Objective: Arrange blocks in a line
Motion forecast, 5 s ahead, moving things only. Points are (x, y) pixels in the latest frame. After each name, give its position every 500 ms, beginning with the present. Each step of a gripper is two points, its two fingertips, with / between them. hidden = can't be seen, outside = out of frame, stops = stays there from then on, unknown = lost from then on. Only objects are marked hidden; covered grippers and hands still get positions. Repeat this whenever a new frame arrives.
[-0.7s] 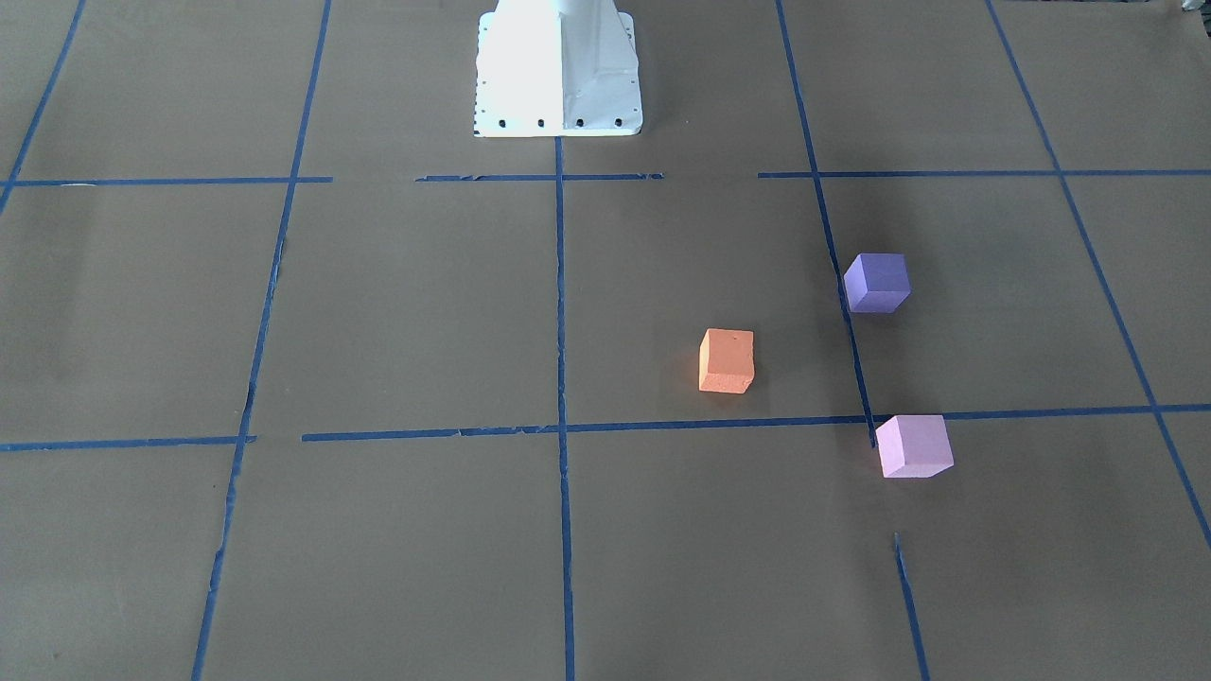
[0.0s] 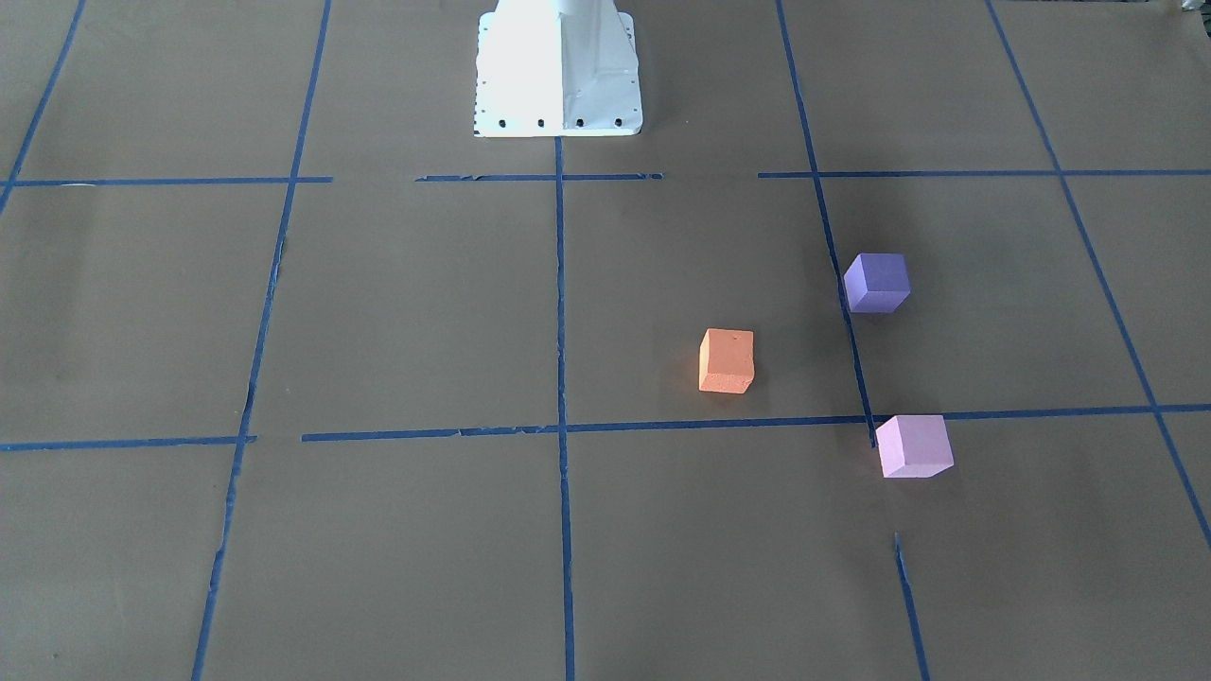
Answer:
orange block: (727, 361) (727, 361) (727, 361) (727, 361) (727, 361) (727, 362) (735, 366) (762, 366) (820, 358) (879, 351) (901, 348)
robot's left gripper: outside outside/(1182, 275) (1081, 343)/(1003, 322) (827, 345)/(755, 333) (760, 367)/(692, 359) (751, 369)/(686, 363) (740, 370)/(693, 367) (787, 372)/(748, 370) (900, 361)/(862, 358) (917, 356)/(876, 353) (959, 356)/(893, 352)

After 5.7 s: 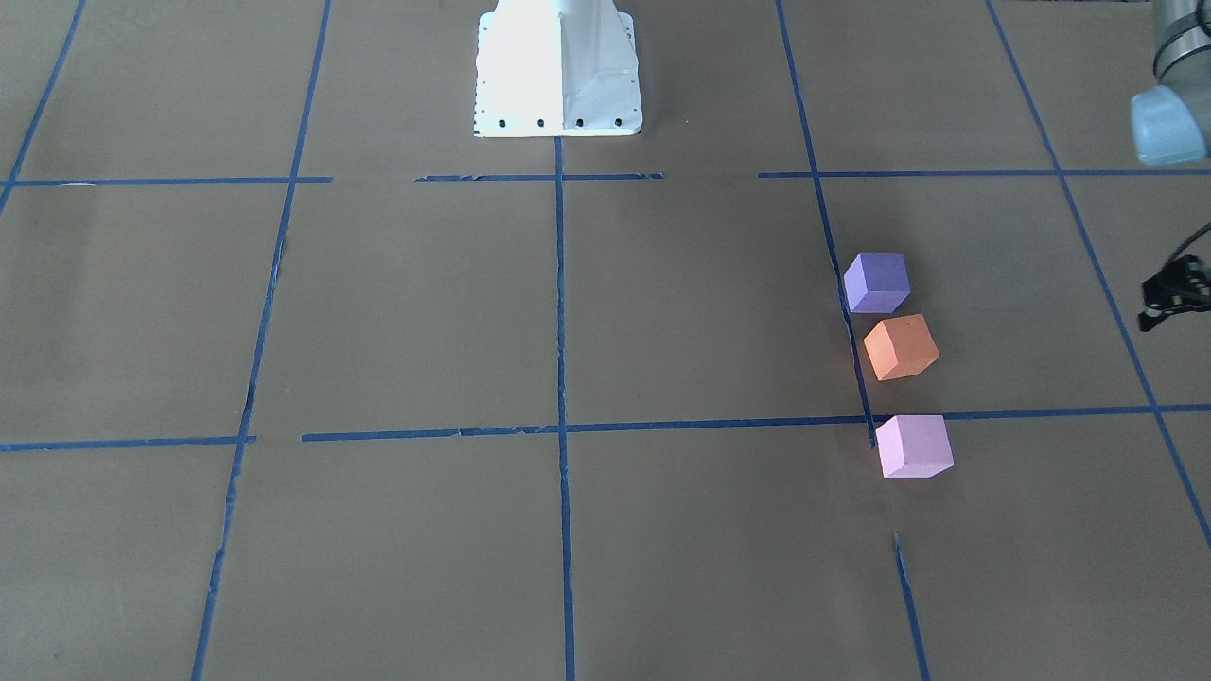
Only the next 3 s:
robot's left gripper: outside/(1141, 328) outside outside stops

